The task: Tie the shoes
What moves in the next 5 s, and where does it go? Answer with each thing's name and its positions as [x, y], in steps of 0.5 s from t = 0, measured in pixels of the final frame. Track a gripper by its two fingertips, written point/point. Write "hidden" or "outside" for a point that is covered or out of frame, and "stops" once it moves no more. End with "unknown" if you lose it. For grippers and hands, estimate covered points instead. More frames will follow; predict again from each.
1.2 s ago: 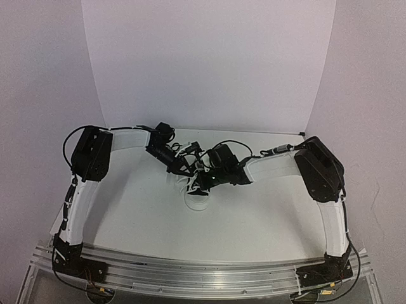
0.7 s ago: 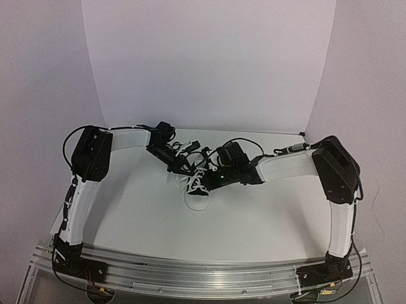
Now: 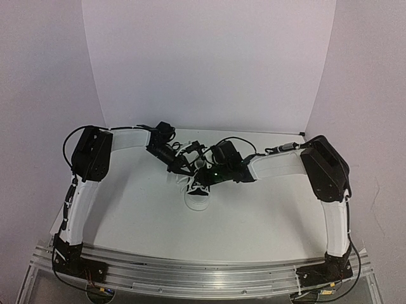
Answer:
robot's left gripper: [193, 174]/[193, 174] [194, 175]/[194, 175] [193, 175]/[193, 175] [195, 176]/[195, 177] [196, 172]/[196, 176] [188, 165]/[189, 170] [183, 153]/[183, 160] [187, 165]/[183, 176] [187, 175]/[186, 179] [187, 178]/[187, 179] [187, 178]/[187, 179]
robot's right gripper: [195, 178]/[199, 178] [196, 181]/[199, 180] [198, 180]/[198, 180] [201, 181]/[201, 181] [205, 191]/[205, 191] [206, 201]/[208, 201] [209, 180]/[223, 176] [210, 184]/[217, 178] [209, 182]/[215, 177] [210, 181]/[215, 178] [213, 187]/[218, 182]

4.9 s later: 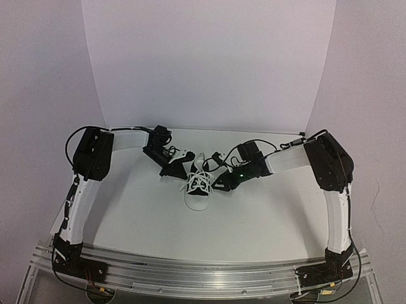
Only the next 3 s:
robot's left gripper: [187, 178]/[187, 179] [187, 178]/[187, 178] [180, 179]/[180, 179] [177, 179]/[177, 179] [178, 176]/[176, 184] [161, 158]/[161, 174] [111, 156]/[124, 164]
robot's right gripper: [213, 187]/[217, 182] [210, 181]/[211, 180] [217, 189]/[217, 189] [220, 190]/[220, 190] [220, 190]/[224, 188] [234, 170]/[248, 163] [273, 162]/[292, 165]

